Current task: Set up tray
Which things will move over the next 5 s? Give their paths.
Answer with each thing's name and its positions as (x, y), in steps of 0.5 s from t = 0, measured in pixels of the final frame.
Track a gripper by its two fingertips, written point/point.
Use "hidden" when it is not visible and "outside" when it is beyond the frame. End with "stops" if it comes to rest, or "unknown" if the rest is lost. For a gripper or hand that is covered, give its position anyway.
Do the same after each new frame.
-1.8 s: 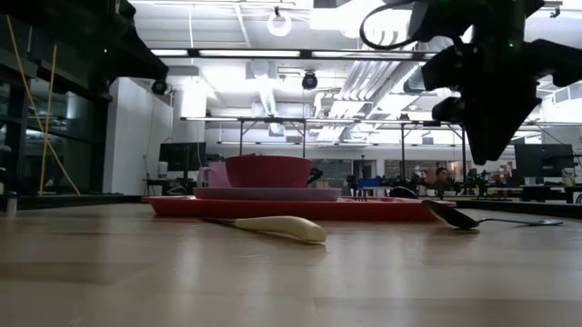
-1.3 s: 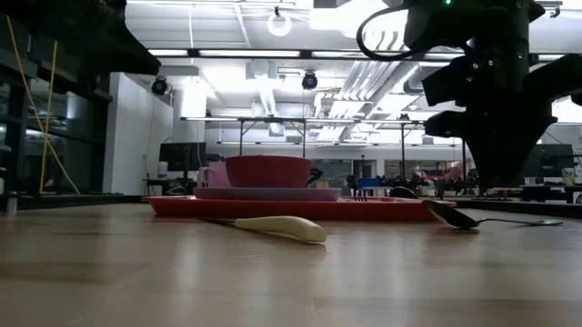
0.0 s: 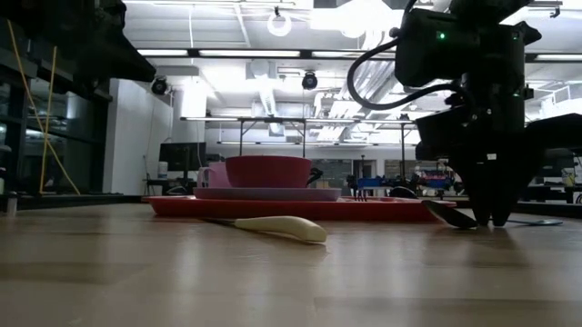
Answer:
metal spoon: (491, 219) (486, 218) (496, 213) (491, 181) (436, 139) (383, 145) (368, 156) (364, 167) (360, 177) (359, 182) (359, 184)
robot's left gripper: (154, 79)/(156, 72) (154, 80)/(155, 73) (154, 80)/(155, 73) (154, 80)/(155, 73) (154, 80)/(155, 73) (145, 95)/(147, 90) (142, 99)/(144, 94) (137, 106)/(138, 101) (133, 108)/(134, 104) (129, 109)/(130, 105) (136, 104)/(138, 101)
robot's right gripper: (494, 232)/(483, 229) (484, 230)/(484, 230) (491, 225)/(491, 225) (518, 198)/(518, 198) (456, 145)/(456, 145) (364, 147)/(364, 147) (355, 156)/(355, 156) (344, 147)/(344, 147) (345, 168)/(345, 168) (347, 183)/(347, 183) (347, 183)/(347, 183)

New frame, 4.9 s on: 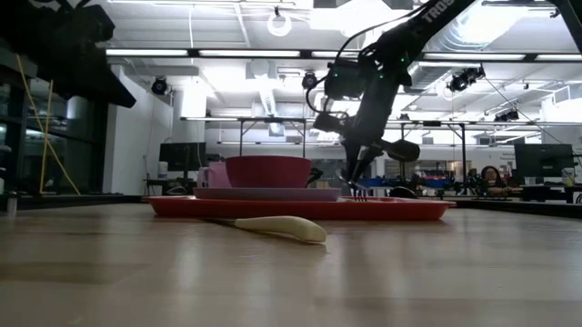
metal spoon: (359, 183) (360, 184) (360, 185) (357, 189) (354, 193) stops
robot's left gripper: (135, 105)/(136, 102) (138, 108)/(140, 104) (136, 105)/(136, 101) (128, 99)/(125, 94) (127, 100)/(125, 94) (128, 100)/(125, 94) (126, 99)/(124, 94) (114, 111)/(110, 105) (106, 109)/(101, 101) stops
robot's right gripper: (347, 183)/(347, 183) (349, 184)/(349, 184) (352, 185)/(352, 185) (350, 199)/(350, 199) (348, 198)/(348, 198) (345, 196)/(348, 198) (343, 195)/(345, 196) (368, 151)/(369, 152) (340, 78)/(340, 78) (317, 32)/(317, 32) (297, 28)/(297, 29)

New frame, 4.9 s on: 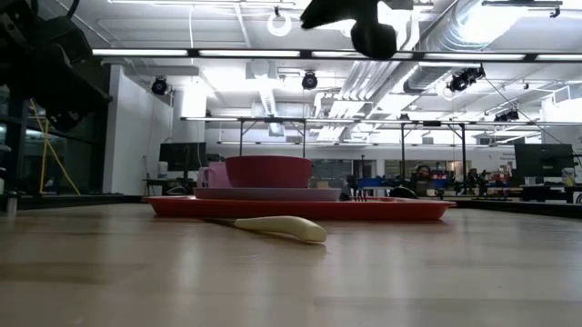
knife with cream handle: (264, 226) (264, 226) (264, 226) (264, 226) (264, 226) (264, 226) (264, 226) (264, 226) (264, 226) (262, 226) (249, 227)
robot's left gripper: (106, 108)/(101, 101) (106, 108)/(101, 101) (106, 108)/(101, 101) (104, 108)/(98, 101) (98, 107)/(92, 100) (98, 107)/(92, 100) (107, 78)/(98, 70) (107, 79)/(98, 72) stops
robot's right gripper: (301, 19)/(301, 19) (266, 100)/(269, 105) (250, 116)/(255, 127) (227, 131)/(235, 139) (244, 156)/(253, 162) (239, 155)/(256, 165) (254, 202)/(272, 210) (242, 222)/(262, 229) (262, 250)/(273, 251) (268, 254)/(272, 254) (241, 227)/(241, 227)

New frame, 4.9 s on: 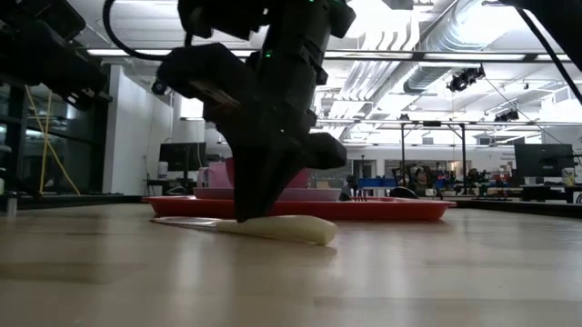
knife with cream handle: (249, 227) (249, 228) (250, 228) (253, 228) (234, 234) (198, 232) (195, 232) (193, 231) (206, 233) (223, 235) (223, 235)
robot's right gripper: (246, 233)/(248, 233) (246, 224)/(246, 224) (246, 222)/(246, 223) (246, 220)/(254, 223) (226, 212)/(238, 218) (225, 209)/(238, 215) (163, 173)/(177, 183) (167, 183)/(179, 193) (164, 216)/(177, 225) (168, 219)/(181, 227) (195, 127)/(209, 139)

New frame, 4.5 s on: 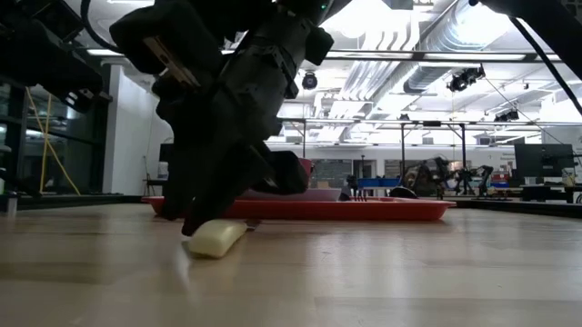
knife with cream handle: (223, 235) (223, 235) (224, 235) (224, 235) (224, 235) (224, 235) (224, 235) (223, 235) (223, 235) (223, 235) (241, 236)
robot's right gripper: (168, 219)/(181, 227) (195, 127)/(209, 139) (245, 124)/(260, 135) (254, 129)/(268, 140) (218, 130)/(255, 150) (204, 175)/(250, 195) (201, 182)/(245, 200) (210, 227)/(256, 240) (234, 239)/(265, 246) (227, 277)/(257, 283) (239, 283)/(260, 286)

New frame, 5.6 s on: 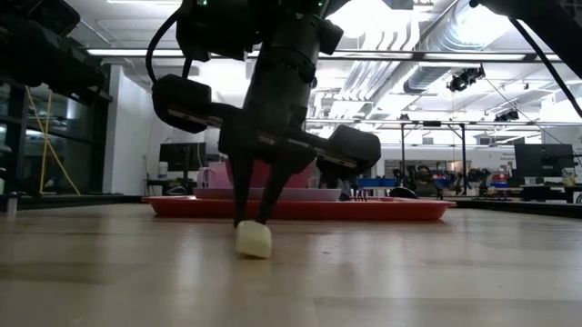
knife with cream handle: (253, 236) (309, 235) (366, 234) (400, 233) (405, 233) (468, 194) (439, 164) (410, 134) (388, 121) (377, 137) (385, 151)
robot's right gripper: (267, 283)/(275, 283) (285, 285)/(293, 285) (382, 262)/(390, 259) (385, 264)/(395, 260) (391, 257)/(396, 255) (434, 203)/(437, 202) (453, 136)/(457, 135) (419, 107)/(423, 107) (375, 131)/(378, 130) (373, 144)/(376, 143) (377, 147)/(380, 146)

